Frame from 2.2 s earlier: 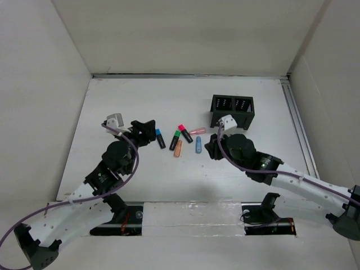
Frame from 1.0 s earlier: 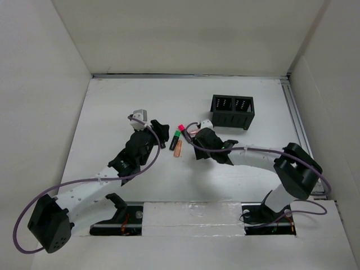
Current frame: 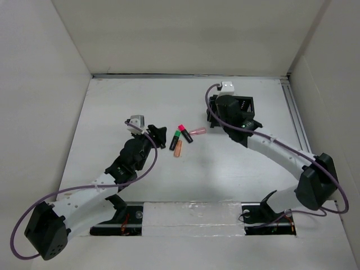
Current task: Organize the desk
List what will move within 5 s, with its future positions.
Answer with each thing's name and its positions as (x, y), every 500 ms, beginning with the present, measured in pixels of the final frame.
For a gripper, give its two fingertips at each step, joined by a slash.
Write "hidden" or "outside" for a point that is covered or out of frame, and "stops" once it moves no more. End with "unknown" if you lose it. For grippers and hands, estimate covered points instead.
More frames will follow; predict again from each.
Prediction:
translucent pink correction tape: (197, 131) (197, 131) (197, 131) (197, 131) (198, 133) (198, 135) (198, 137) hidden (213, 102) (223, 90) hidden
robot's right gripper: (208, 110)/(213, 109) (222, 102)/(226, 102) (218, 104)/(218, 104) (197, 135)/(207, 131) (191, 126)/(203, 122) (190, 133)/(201, 131) (194, 139)/(203, 136) (199, 141)/(202, 140) (217, 94)/(221, 94) (218, 98)/(228, 98) (204, 111)/(204, 111)

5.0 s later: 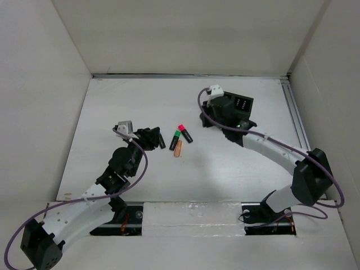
translucent orange correction tape: (178, 148) hidden hidden hidden hidden (220, 105) (221, 106) (221, 106) hidden hidden (221, 106)
pink-capped black highlighter: (186, 133) (186, 133) (186, 133) (186, 133) (186, 133) (186, 133) (186, 133) (185, 133) (212, 102) (229, 97) (244, 99)
green-capped black highlighter: (175, 140) (172, 139) (168, 139) (165, 138) stops
robot's left gripper: (149, 127)/(158, 127) (139, 129)/(147, 127) (139, 130)/(146, 128) (141, 130)/(149, 128) (144, 132)/(152, 130) (144, 132)/(152, 130) (142, 130)/(149, 129) (142, 131)/(150, 129) (143, 131)/(151, 129) stops
robot's right gripper: (200, 116)/(200, 116) (174, 154)/(184, 149) (176, 149)/(180, 148) (197, 127)/(201, 127) (224, 93)/(228, 94) (216, 102)/(216, 102) (188, 136)/(198, 133) (188, 139)/(190, 138) (207, 111)/(211, 111) (241, 108)/(244, 109) (241, 106)/(245, 107)

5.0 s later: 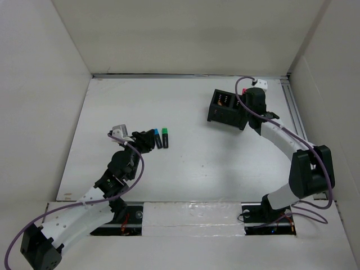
pink-capped black highlighter: (245, 99) (240, 106) (238, 110) (237, 110) (237, 110) (237, 110) (237, 110) hidden hidden (237, 110) (237, 110)
green-capped black highlighter: (165, 138) (165, 138) (165, 138) hidden hidden hidden hidden hidden hidden (242, 114) (242, 114)
robot's left gripper: (145, 131)/(152, 129) (145, 131)/(152, 129) (143, 130)/(151, 128) (136, 130)/(143, 127) (135, 131)/(142, 128) (135, 131)/(142, 128) (137, 131)/(144, 128) (138, 131)/(146, 129) (138, 131)/(146, 129) (139, 131)/(145, 129) (128, 132)/(131, 131)
robot's right gripper: (241, 106)/(245, 107) (236, 105)/(248, 108) (219, 102)/(219, 102) (163, 142)/(169, 139) (164, 139)/(170, 136) (168, 138)/(172, 137) (238, 90)/(243, 91) (243, 98)/(247, 99) (234, 99)/(243, 101) (206, 100)/(206, 100) (154, 146)/(163, 141)

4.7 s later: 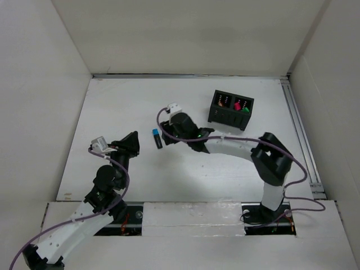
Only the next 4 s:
blue-capped black highlighter: (157, 138) hidden (157, 140) (206, 100) (238, 95) (244, 99) hidden (244, 109) (244, 109)
robot's left gripper: (133, 132)/(136, 131) (127, 134)/(132, 131) (126, 134)/(132, 131) (137, 134)/(149, 131) (142, 132)/(154, 130) (141, 132)/(154, 129) (141, 132)/(156, 130) (140, 131)/(157, 128) unknown
robot's right gripper: (162, 136)/(171, 132) (157, 147)/(164, 144) (160, 146)/(163, 145) (195, 109)/(198, 109) (240, 102)/(243, 103) (238, 106)/(244, 108) (234, 99)/(238, 100) (193, 138)/(199, 134) unknown

